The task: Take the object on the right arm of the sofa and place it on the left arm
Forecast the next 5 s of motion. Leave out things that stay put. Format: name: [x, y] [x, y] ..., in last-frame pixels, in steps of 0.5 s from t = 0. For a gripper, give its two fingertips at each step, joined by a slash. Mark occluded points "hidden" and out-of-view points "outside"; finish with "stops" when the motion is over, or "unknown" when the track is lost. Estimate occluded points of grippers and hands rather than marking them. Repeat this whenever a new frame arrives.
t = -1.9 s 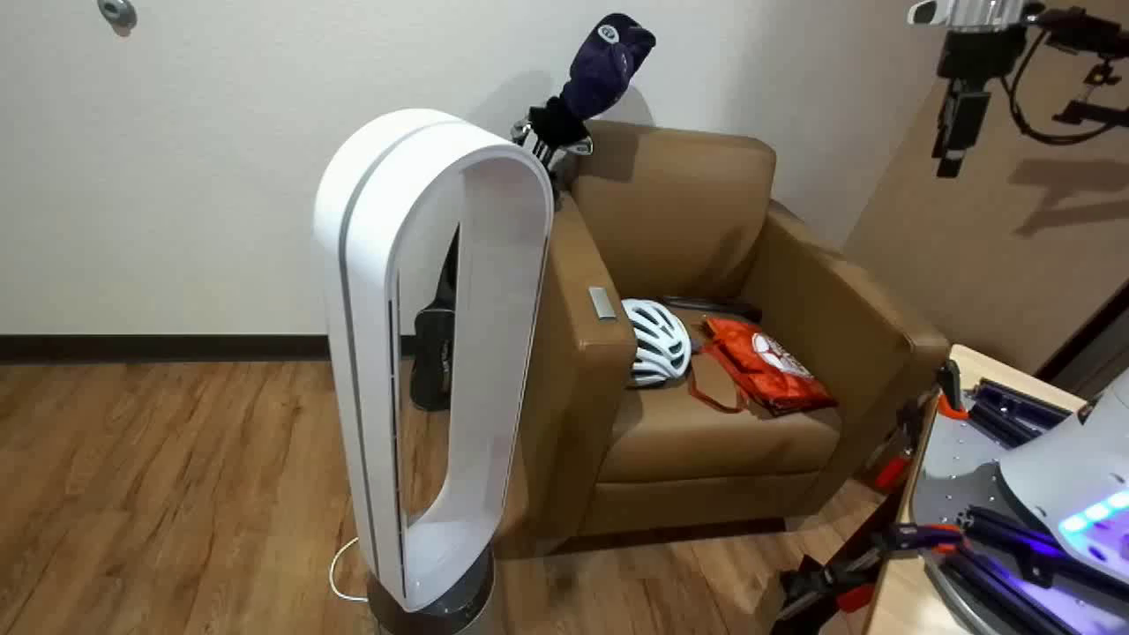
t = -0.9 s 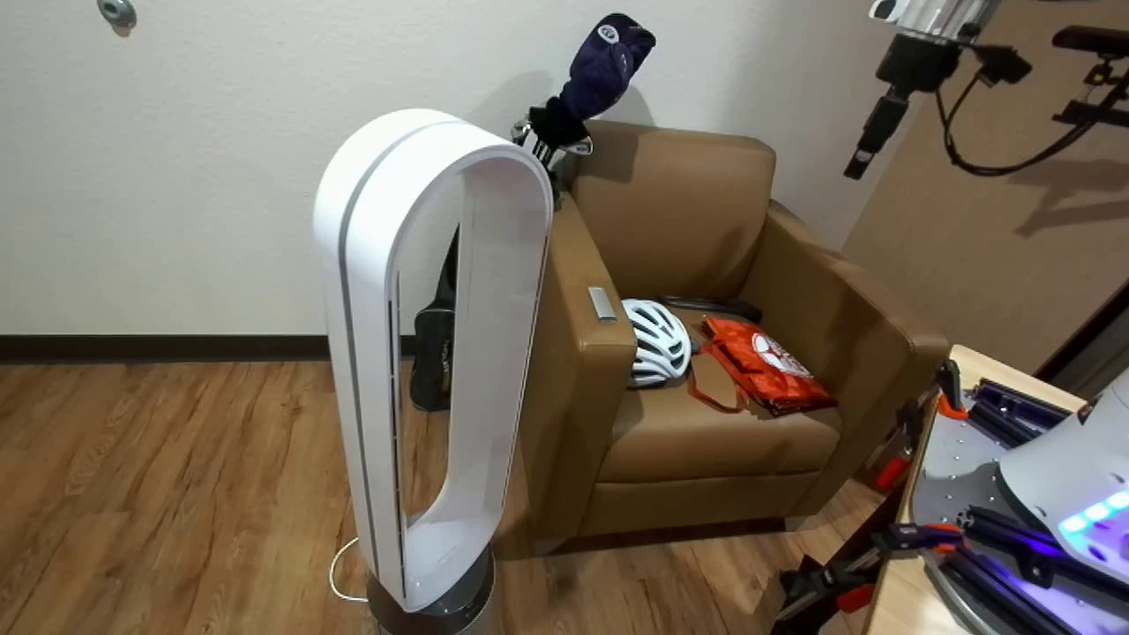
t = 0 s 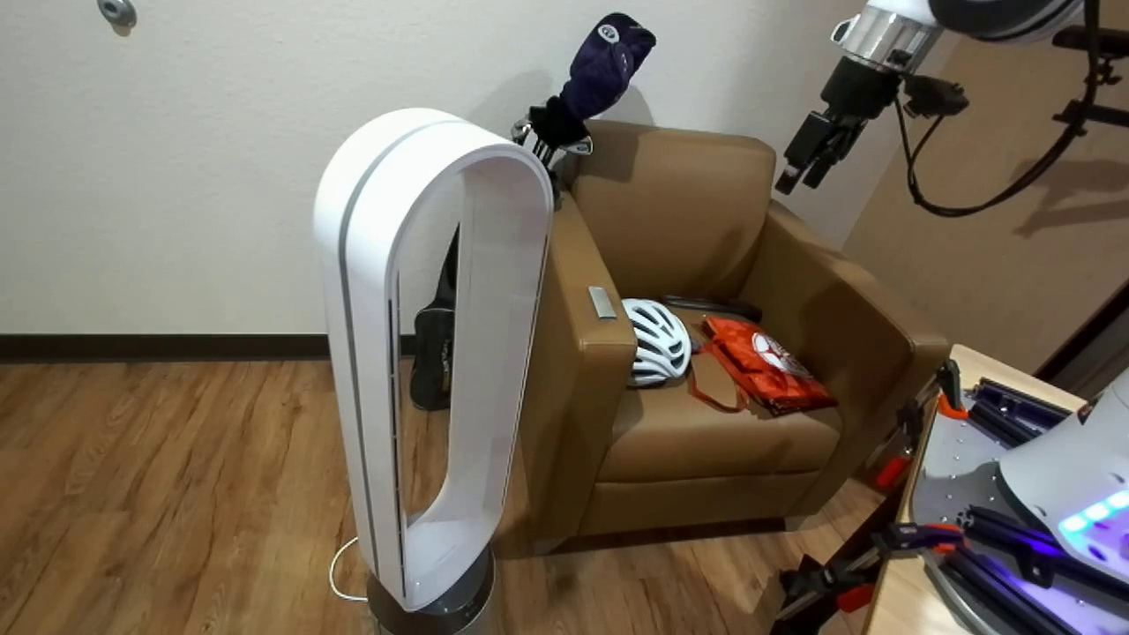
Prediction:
gripper: [809, 186]/[784, 192] [786, 222]/[739, 221] [748, 238]/[699, 239] [735, 247]/[686, 250] [686, 262]/[640, 266] [651, 272]/[606, 276] [643, 283]/[598, 287] [635, 295]/[590, 300] [625, 298]/[581, 302] [612, 304]/[586, 304] [609, 302]/[591, 303]

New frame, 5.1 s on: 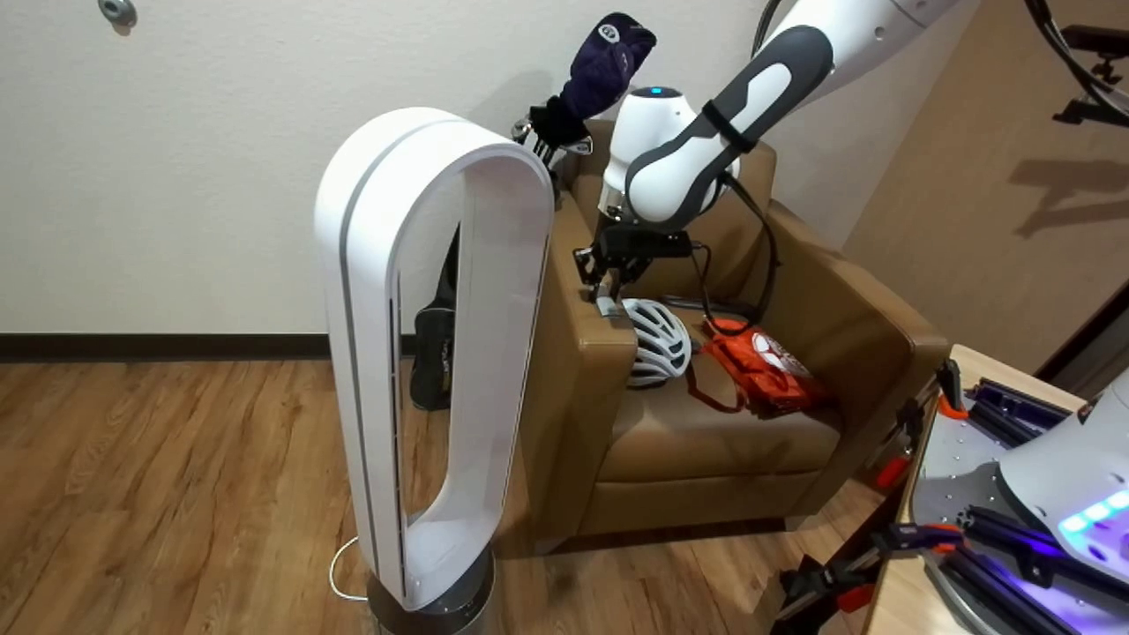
small silver remote control: [605, 300] [634, 279] [690, 263] [703, 259] [748, 231] [787, 232] [816, 227] [840, 225] [843, 235] [867, 241] [873, 256]
gripper: [611, 299]/[593, 299] [640, 271]/[622, 271] [696, 260]/[679, 259] [709, 259]/[691, 257] [761, 229]/[744, 226] [793, 233]/[775, 230] [807, 220]/[789, 219] [849, 226]/[831, 226] [845, 233]/[828, 234] [876, 239]/[859, 240] [881, 255]/[864, 255]

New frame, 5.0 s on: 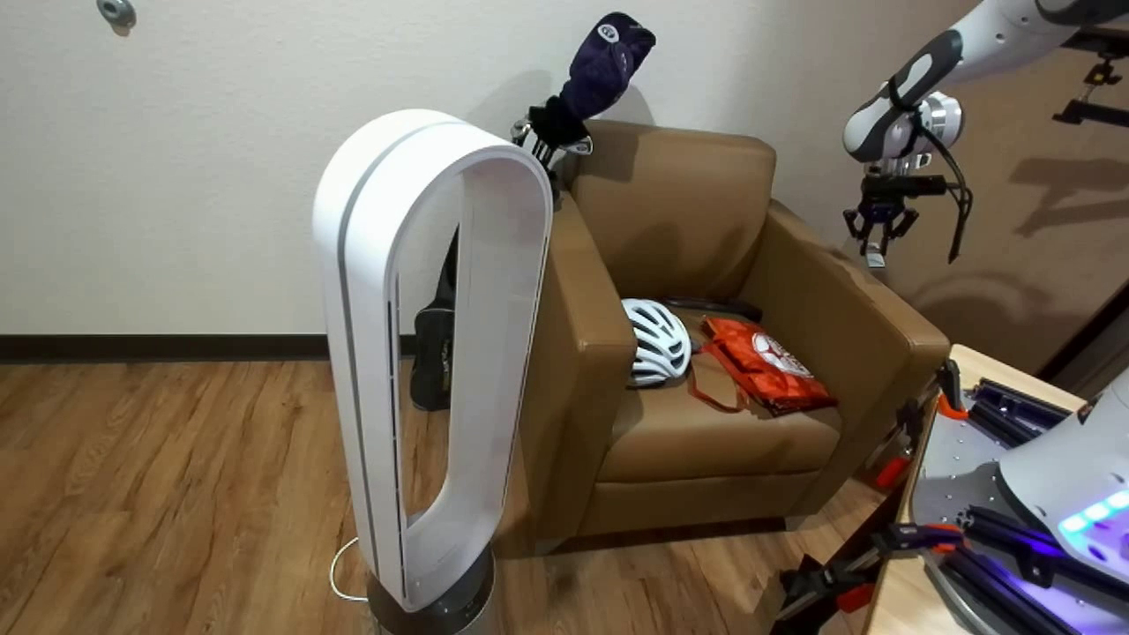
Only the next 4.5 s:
small silver remote control: [873, 256] [875, 263] [876, 270] [871, 271] [866, 272] stops
gripper: [881, 255]/[864, 255] [876, 255]/[859, 256] [886, 270]/[869, 272] [880, 268]/[864, 271] [868, 267]/[854, 271] [865, 279]/[851, 280] [868, 280]/[854, 281] [888, 273]/[856, 276] [879, 265]/[844, 267] [892, 260]/[851, 261]

